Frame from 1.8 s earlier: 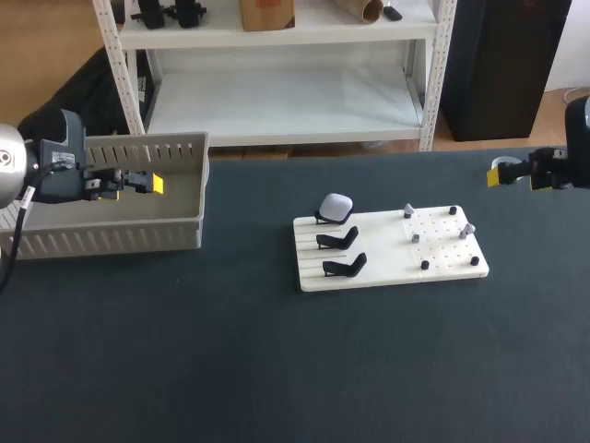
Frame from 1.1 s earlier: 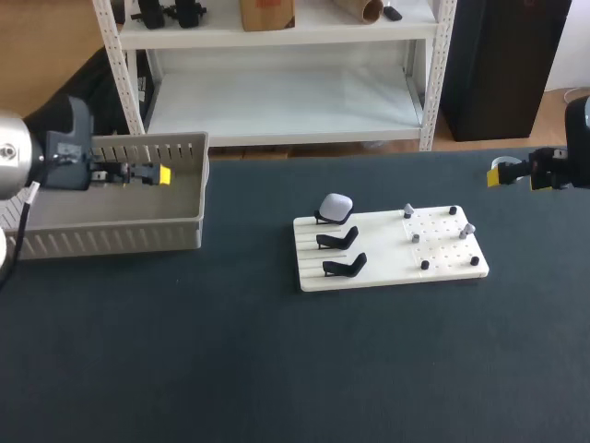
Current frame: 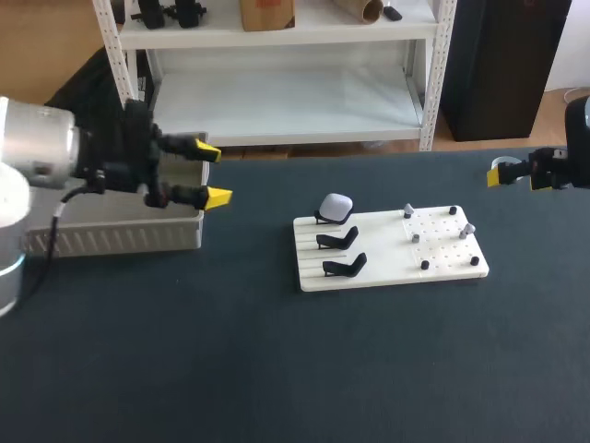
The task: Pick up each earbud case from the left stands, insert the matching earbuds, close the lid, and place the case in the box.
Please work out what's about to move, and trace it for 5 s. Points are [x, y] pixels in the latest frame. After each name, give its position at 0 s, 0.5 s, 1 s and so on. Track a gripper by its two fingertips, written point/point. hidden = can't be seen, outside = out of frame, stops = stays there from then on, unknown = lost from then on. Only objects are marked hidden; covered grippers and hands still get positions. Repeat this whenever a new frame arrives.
lavender earbud case: [336, 208] [336, 208] [336, 208] [336, 208] [336, 208] [336, 208] [336, 207] [337, 206] [337, 193] [342, 177] [362, 173]
robot's left gripper: [223, 157]/[232, 194] [279, 179]/[287, 211] [297, 181]/[304, 211] [309, 190]/[315, 221] [323, 200]/[326, 218] [331, 208]/[333, 221] [335, 209]/[336, 219] [337, 210]/[337, 217] [334, 201]/[334, 208] [344, 176]/[345, 184] [365, 176]/[366, 185]
robot's right gripper: [492, 181]/[532, 185] [492, 181]/[532, 185] [492, 181]/[532, 185] [492, 181]/[532, 185] [492, 181]/[532, 185] [492, 181]/[532, 185] [492, 181]/[532, 185] [492, 181]/[532, 185] [492, 181]/[532, 185] [444, 188]/[483, 190] [386, 196]/[425, 193]

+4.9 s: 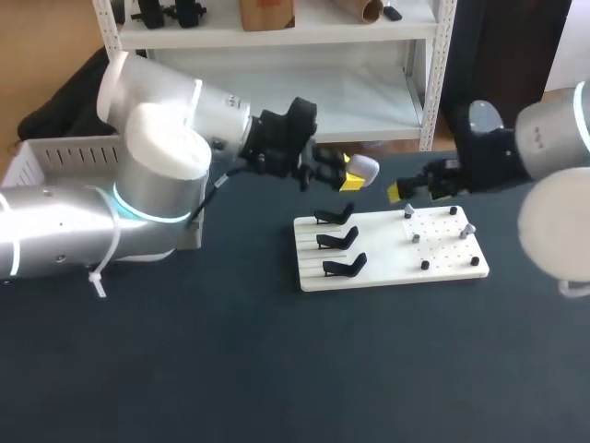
lavender earbud case: [361, 172] [365, 178] [361, 181] [354, 181] [331, 165] [322, 159] stops
lavender earbud: [468, 230] [468, 230] [468, 230] [468, 230] [468, 230] [468, 230] hidden hidden hidden hidden [427, 154]
robot's left gripper: [360, 173]/[361, 183] [366, 181]/[368, 191] [366, 188]/[367, 198] [355, 185]/[356, 195] [335, 169]/[335, 178] [327, 163]/[327, 172] stops
robot's right gripper: [393, 197]/[432, 195] [381, 192]/[419, 190] [377, 185]/[416, 184] [418, 203]/[459, 195] [454, 234]/[500, 218] [469, 240]/[495, 230] [466, 239]/[486, 227] [467, 242]/[483, 229] [472, 236]/[478, 231] [459, 205]/[466, 200] [419, 158]/[426, 152]

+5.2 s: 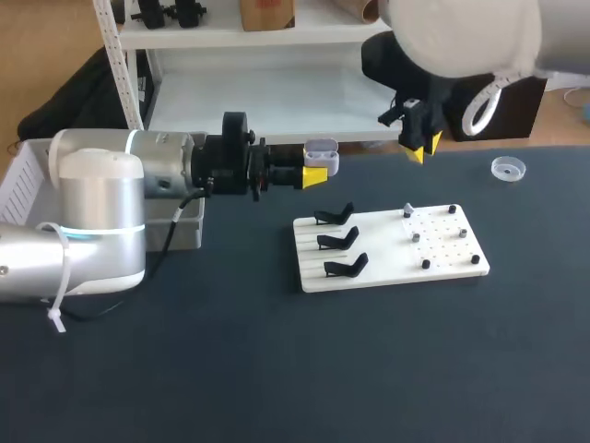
lavender earbud: [427, 154] [410, 168] [389, 165] [366, 153] [343, 143] [334, 141] [334, 144] hidden [321, 143] [319, 142] [321, 147]
robot's right gripper: [420, 158]/[427, 152] [401, 183]/[412, 180] [401, 179]/[412, 178] [339, 131]/[350, 133] [329, 142]/[339, 143] [334, 145]/[345, 146] [341, 147]/[350, 151] [337, 144]/[345, 150] [322, 146]/[328, 151] [322, 142]/[329, 146] [323, 150]/[330, 154]

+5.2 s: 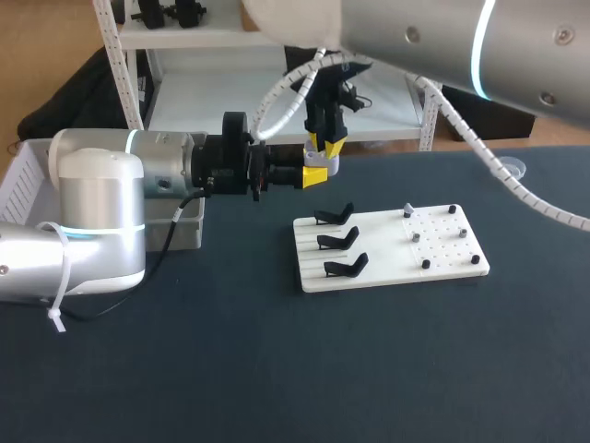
robot's right gripper: [326, 152]/[333, 156] [325, 150]/[332, 154] [326, 156]/[333, 160] [322, 157]/[336, 165] [318, 139]/[340, 146] [332, 151]/[394, 157] [364, 157]/[425, 168] [390, 172]/[445, 183] [387, 192]/[440, 204] [384, 203]/[432, 223] [393, 208]/[421, 217]

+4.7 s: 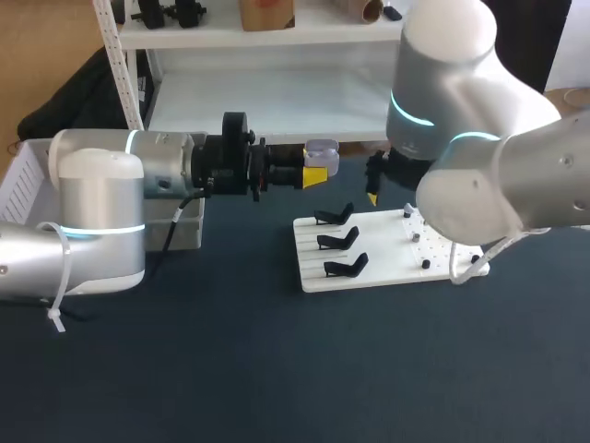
lavender earbud: [408, 209] [408, 209] [408, 209] [408, 209] [402, 185] [395, 156] [375, 142] [333, 147] [314, 148] stops
robot's right gripper: [380, 203]/[427, 221] [397, 209]/[419, 215] [401, 212]/[417, 217] [405, 215]/[414, 217] [403, 200]/[412, 202] [390, 155]/[400, 154] [388, 140]/[399, 140] [328, 149]/[339, 146] [310, 148]/[320, 146] [313, 148]/[323, 146] [314, 152]/[323, 150]

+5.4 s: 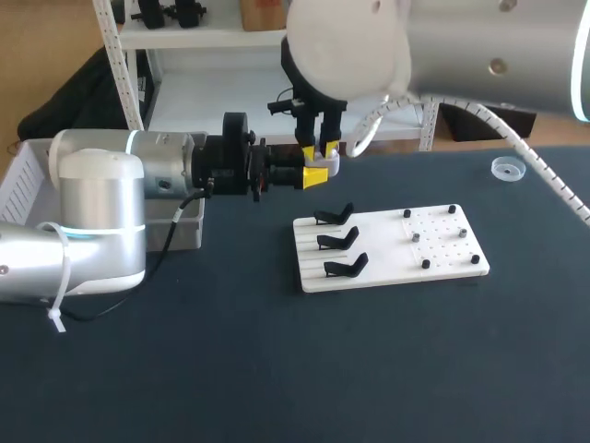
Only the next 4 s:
lavender earbud case: [322, 159] [322, 160] [322, 159] [322, 159] [322, 159] [322, 159] [293, 142] [212, 121] [155, 131]
robot's left gripper: [327, 164]/[327, 172] [326, 164]/[326, 173] [327, 164]/[327, 172] [326, 164]/[327, 172] [326, 164]/[327, 172] [326, 164]/[326, 172] [311, 139]/[311, 149] [207, 113]/[207, 122] [147, 150]/[148, 158]
robot's right gripper: [314, 157]/[323, 155] [309, 162]/[324, 158] [303, 158]/[327, 151] [317, 112]/[339, 108] [321, 143]/[342, 140] [320, 130]/[347, 129] [324, 119]/[381, 128] stops

